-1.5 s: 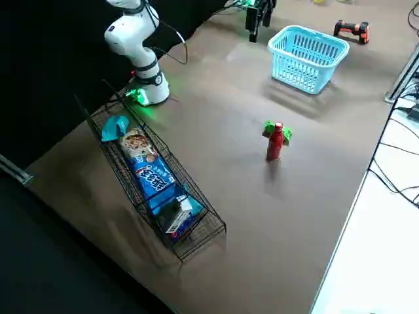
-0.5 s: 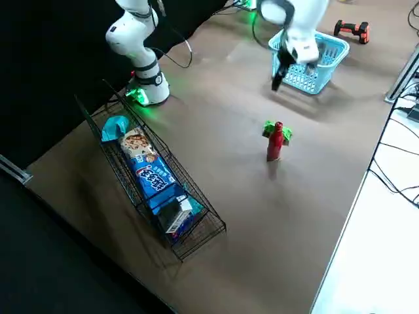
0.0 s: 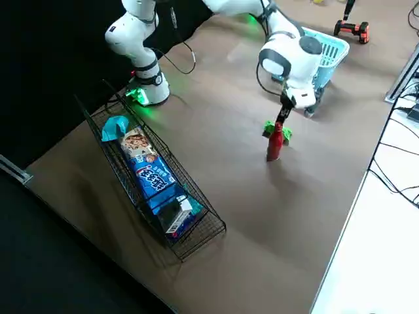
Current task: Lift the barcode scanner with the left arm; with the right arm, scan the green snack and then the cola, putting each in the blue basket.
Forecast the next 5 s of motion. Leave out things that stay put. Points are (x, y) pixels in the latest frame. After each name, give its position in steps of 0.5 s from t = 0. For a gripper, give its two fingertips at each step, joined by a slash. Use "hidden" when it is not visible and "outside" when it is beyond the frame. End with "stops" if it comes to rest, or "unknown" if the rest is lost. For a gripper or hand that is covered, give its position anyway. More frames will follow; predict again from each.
green snack packet: (277, 133) (276, 131) (274, 129) (274, 125) (288, 99) (302, 73) (314, 48) (316, 28) (317, 14) stops
left gripper: (276, 129)/(283, 116) (274, 129)/(280, 119) (273, 129)/(278, 121) (273, 128)/(277, 122) (286, 101)/(290, 96) (300, 75)/(304, 70) (312, 50)/(316, 45) (313, 31)/(317, 27) (314, 17)/(318, 13) stops
right gripper: (344, 20)/(348, 10) (347, 24)/(350, 15) (350, 27)/(352, 20) (352, 30)/(354, 24) outside outside outside outside outside outside outside

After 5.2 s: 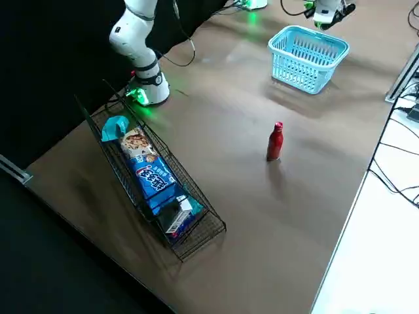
green snack packet: (317, 14) (315, 26) (314, 38) (320, 56) (316, 67) (312, 73) stops
left gripper: (314, 18)/(318, 14) (311, 27)/(316, 24) (310, 39)/(315, 35) (316, 58)/(321, 54) (316, 64)/(324, 56) (311, 72)/(320, 62) (302, 87)/(309, 75) (292, 103)/(298, 90) (280, 122)/(287, 111) (271, 137)/(278, 128) (273, 134)/(278, 128)

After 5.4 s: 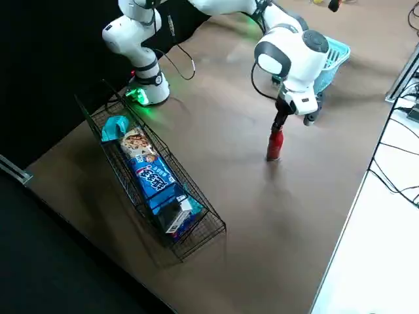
black and orange barcode scanner: (335, 2) hidden hidden hidden hidden (329, 1) (328, 3) (330, 4) (338, 5) (352, 4) (358, 9)
red cola bottle: (275, 143) (279, 103) (282, 64) (295, 43) (307, 21) (316, 8) (317, 9) (317, 11) (315, 14) (301, 35) (294, 50)
left gripper: (274, 132)/(278, 128) (278, 93)/(282, 88) (282, 53)/(286, 49) outside outside outside outside outside (313, 3)/(317, 1) (300, 25)/(305, 22) (293, 40)/(298, 37)
right gripper: outside outside outside outside outside outside outside outside (336, 4)/(341, 2) (350, 4)/(354, 1) (356, 10)/(359, 6)

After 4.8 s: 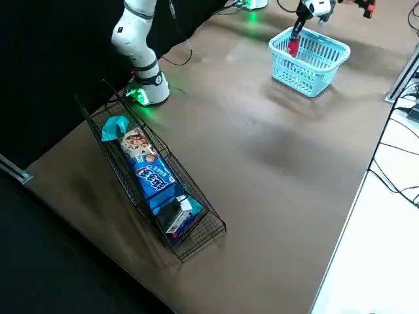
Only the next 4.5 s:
black and orange barcode scanner: (360, 3) (356, 17) (353, 25) stops
red cola bottle: (293, 48) (295, 53) (295, 57) stops
left gripper: (293, 38)/(297, 35) (293, 43)/(298, 40) (294, 47)/(299, 43) (295, 48)/(300, 43) (296, 49)/(301, 43) (297, 49)/(302, 40) (297, 48)/(304, 35) (298, 46)/(305, 30) (290, 44)/(300, 27) (283, 41)/(295, 25)
right gripper: (358, 5)/(361, 1) (353, 18)/(356, 13) (350, 26)/(354, 20) outside outside outside outside outside outside outside

